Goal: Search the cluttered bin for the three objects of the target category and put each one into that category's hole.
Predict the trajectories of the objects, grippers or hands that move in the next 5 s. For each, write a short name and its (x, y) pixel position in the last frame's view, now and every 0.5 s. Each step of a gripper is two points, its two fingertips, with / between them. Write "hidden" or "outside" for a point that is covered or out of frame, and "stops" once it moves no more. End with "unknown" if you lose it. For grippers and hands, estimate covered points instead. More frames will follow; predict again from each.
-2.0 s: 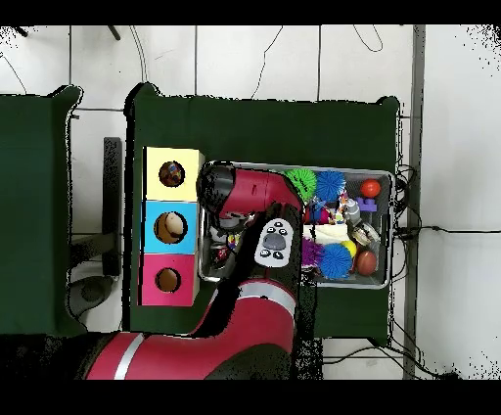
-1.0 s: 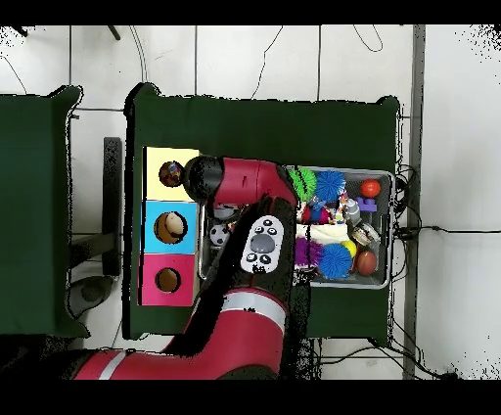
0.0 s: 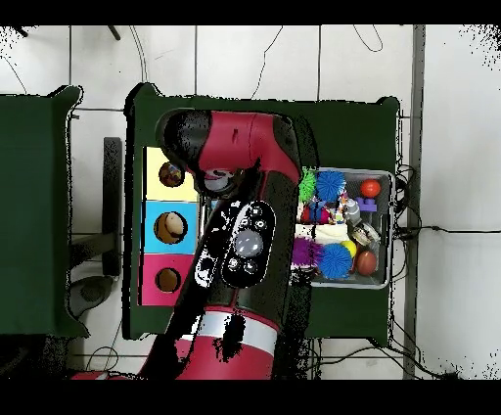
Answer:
red and white cartoon figurine: hidden hidden hidden hidden hidden hidden (190, 170) (182, 169) (173, 168) (167, 167) (165, 166)
gripper: (242, 190)/(242, 190) (235, 185)/(235, 185) (212, 179)/(212, 179) (181, 160)/(181, 160) (172, 156)/(172, 156) (186, 170)/(186, 170) (190, 175)/(190, 175) (179, 174)/(179, 174) (168, 172)/(169, 172) (163, 169)/(163, 169) (163, 167)/(163, 167)

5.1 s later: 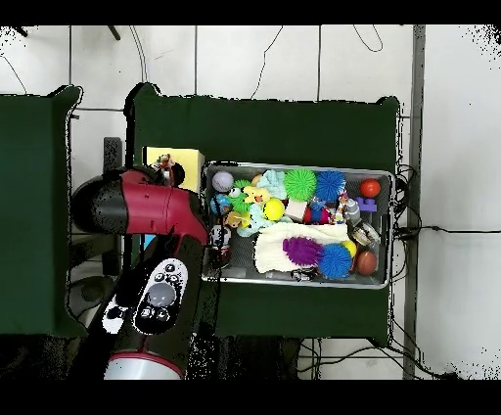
red and white cartoon figurine: (164, 166) (169, 167) (175, 167) (177, 167) hidden hidden hidden hidden hidden hidden hidden
gripper: (163, 167)/(164, 167) (168, 168)/(168, 168) (175, 169)/(175, 169) (179, 168)/(179, 168) (180, 166)/(180, 166) (184, 161)/(184, 161) (184, 160)/(184, 160) (184, 163)/(184, 163) (186, 168)/(186, 168) stops

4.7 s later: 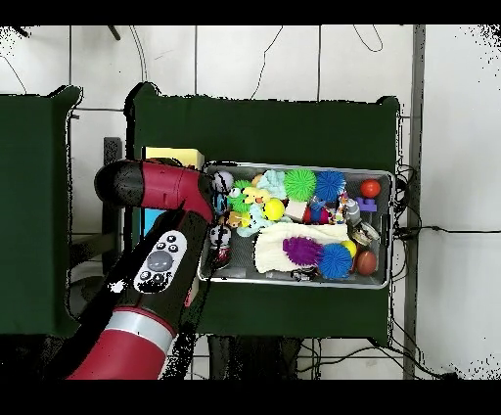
gripper: (187, 168)/(187, 168) (186, 168)/(186, 168) (181, 168)/(185, 169) (179, 168)/(185, 169) (182, 168)/(182, 168) (182, 169)/(182, 169) (180, 175)/(180, 175) (177, 177)/(177, 177) stops

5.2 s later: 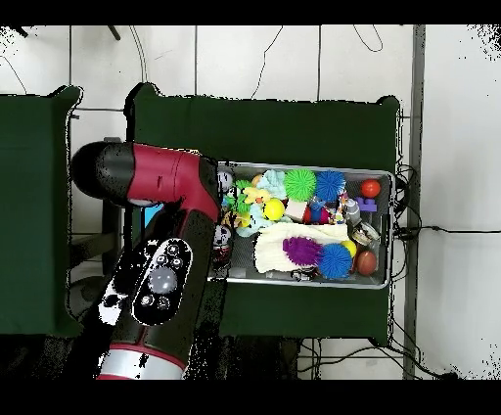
gripper: (167, 176)/(182, 177) (164, 173)/(182, 174) (166, 174)/(184, 176) (162, 169)/(180, 171) (158, 166)/(177, 167) (164, 165)/(169, 165) (165, 164)/(165, 164) (166, 165)/(166, 165) (173, 169)/(173, 169) (178, 170)/(178, 170) (179, 170)/(179, 170)

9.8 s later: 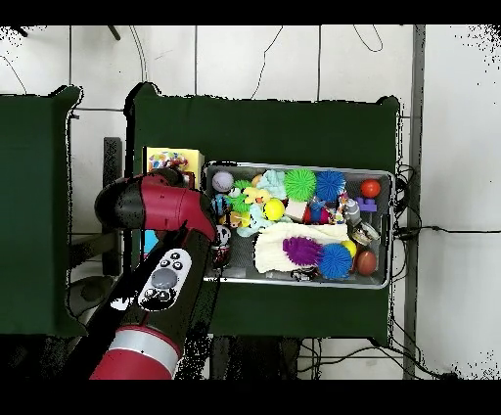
gripper: (186, 169)/(186, 169) (185, 172)/(185, 172) (180, 178)/(180, 178) (176, 180)/(176, 180) (172, 184)/(172, 184) (173, 190)/(173, 190) (163, 176)/(163, 176) (146, 150)/(146, 150) (140, 142)/(140, 142) (145, 137)/(145, 137) (149, 138)/(149, 138)

